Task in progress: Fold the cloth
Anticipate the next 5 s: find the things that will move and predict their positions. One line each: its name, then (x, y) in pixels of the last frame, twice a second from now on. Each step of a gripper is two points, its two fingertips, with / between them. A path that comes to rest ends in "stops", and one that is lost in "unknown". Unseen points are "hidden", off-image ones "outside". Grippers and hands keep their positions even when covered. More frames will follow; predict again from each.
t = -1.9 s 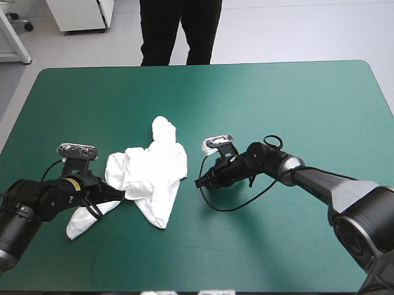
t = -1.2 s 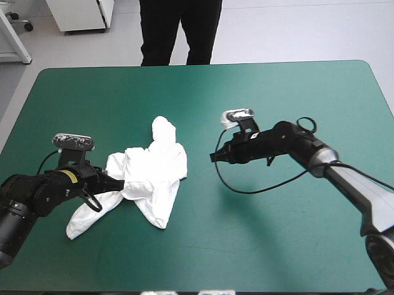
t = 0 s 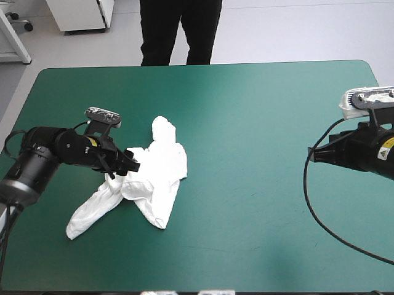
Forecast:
white T-shirt: (143, 179) (143, 179) (151, 180) (195, 192) (218, 208) (219, 206) stops
left gripper: (107, 146)/(132, 155) (137, 170)/(160, 179) (157, 176)/(160, 178) (195, 193)/(198, 195) (210, 205)/(214, 209) (190, 177)/(201, 187) (170, 149)/(187, 165) (134, 180)/(155, 191) (119, 207)/(141, 216) (120, 213)/(138, 221) (124, 211)/(136, 216)
right gripper: (329, 138)/(332, 135) (330, 138)/(332, 135) (332, 137)/(335, 134) (333, 136)/(336, 134) (334, 136)/(336, 134) (334, 136)/(336, 134) (334, 136)/(337, 133) (335, 136)/(337, 133) (335, 136)/(337, 133) (335, 136)/(337, 133) (322, 144)/(328, 142)

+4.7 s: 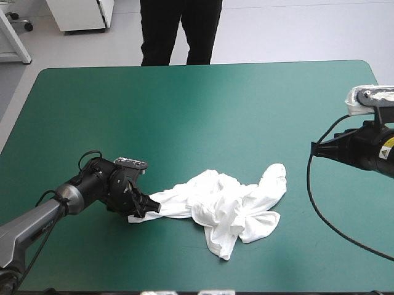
white T-shirt: (220, 205) (220, 205) (220, 205) (220, 205) (220, 205) (227, 184) (235, 121) (238, 116) (238, 138) (233, 193) (235, 189)
left gripper: (122, 210)/(137, 217) (125, 211)/(136, 216) (129, 212)/(134, 215) (131, 213)/(134, 214) (132, 213)/(134, 214) (131, 161)/(134, 163) (117, 80)/(119, 82) (87, 78)/(89, 81) (68, 108)/(70, 111) (115, 163)/(117, 166) (142, 159)/(144, 161)
right gripper: (334, 136)/(337, 133) (313, 151)/(322, 148) (292, 165)/(308, 162) (275, 177)/(293, 174) (272, 180)/(277, 179) (284, 148)/(287, 147) (320, 87)/(323, 85) (352, 77)/(355, 74) (367, 97)/(370, 94) (319, 164)/(322, 163) (292, 152)/(296, 151)

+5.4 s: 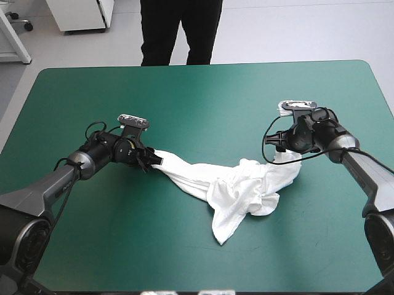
white T-shirt: (231, 186) (231, 186) (231, 186) (231, 186) (231, 186) (231, 186) (231, 186) (231, 185) (230, 162) (241, 112) (240, 100)
left gripper: (145, 153)/(148, 155) (120, 133)/(141, 139) (127, 154)/(144, 165) (140, 155)/(143, 157) (141, 155)/(143, 157) (141, 155)/(143, 157) (141, 155)/(143, 157) (141, 155)/(143, 157) (133, 128)/(135, 129) (106, 73)/(108, 76) (71, 53)/(73, 56)
right gripper: (283, 149)/(289, 149) (293, 148)/(317, 146) (302, 160)/(326, 156) (295, 171)/(319, 167) (280, 196)/(305, 192) (268, 215)/(291, 211) (261, 213)/(279, 210) (265, 210)/(268, 209) (284, 156)/(287, 154) (316, 84)/(319, 81) (350, 55)/(353, 52)

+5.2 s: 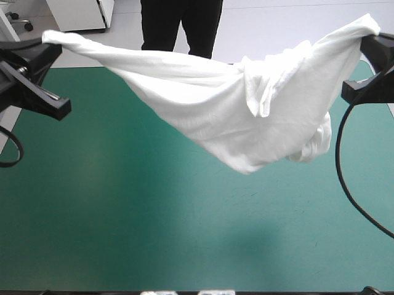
white T-shirt: (239, 95) (233, 147) (227, 177) (223, 174) stops
left gripper: (58, 45)/(60, 49) (100, 109)/(103, 111) (128, 149)/(130, 151) (129, 151)/(134, 153) (118, 144)/(134, 148) (105, 130)/(127, 134) (115, 129)/(137, 133) (122, 136)/(142, 142) (133, 144)/(141, 147) (138, 146)/(141, 147) (137, 145)/(140, 146)
right gripper: (363, 44)/(366, 41) (304, 108)/(307, 106) (264, 142)/(267, 141) (255, 136)/(261, 135) (254, 147)/(271, 145) (267, 140)/(291, 137) (276, 146)/(299, 142) (275, 147)/(298, 144) (273, 158)/(296, 155) (270, 181)/(290, 178) (269, 203)/(284, 202)

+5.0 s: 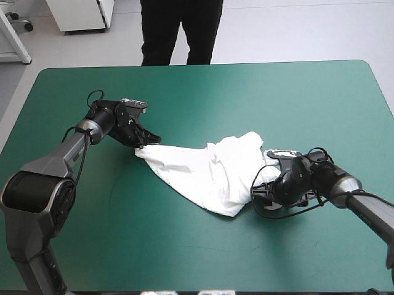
white T-shirt: (223, 175) (221, 171) (235, 124) (241, 102) (228, 140) (225, 171) (229, 168) (229, 164) stops
left gripper: (138, 146)/(141, 147) (124, 136)/(127, 138) (81, 78)/(85, 80) (24, 62)/(25, 65) (34, 100)/(35, 103) (86, 120)/(88, 122) (107, 126)/(110, 127) (105, 126)/(113, 127) (99, 116)/(116, 117) (94, 111)/(117, 111) (95, 124)/(116, 125)
right gripper: (267, 205)/(283, 203) (289, 185)/(292, 184) (326, 115)/(329, 113) (365, 80)/(368, 76) (340, 110)/(343, 108) (286, 134)/(289, 132) (268, 126)/(271, 124) (265, 124)/(273, 123) (264, 126)/(280, 125) (264, 127)/(287, 127) (269, 124)/(293, 122)

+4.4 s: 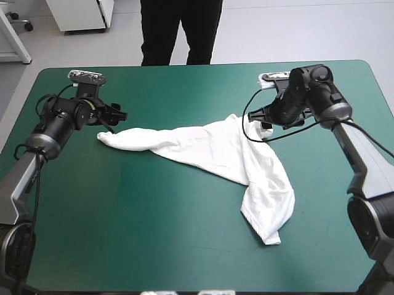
white T-shirt: (227, 162) (227, 162) (227, 162) (227, 162) (227, 162) (227, 162) (227, 162) (221, 156) (201, 134) (206, 103) (208, 93)
left gripper: (94, 109)/(118, 109) (95, 122)/(117, 123) (96, 135)/(116, 137) (103, 141)/(113, 143) (109, 141)/(112, 143) (109, 141)/(112, 143) (108, 141)/(111, 142) (102, 134)/(105, 135) (81, 102)/(85, 103) (43, 41)/(46, 43) outside
right gripper: (263, 128)/(286, 127) (268, 124)/(292, 123) (273, 121)/(297, 119) (282, 151)/(307, 148) (272, 214)/(296, 208) (260, 241)/(277, 236) (259, 241)/(266, 239) (266, 212)/(269, 211) (296, 109)/(299, 107) (345, 28)/(348, 25) outside

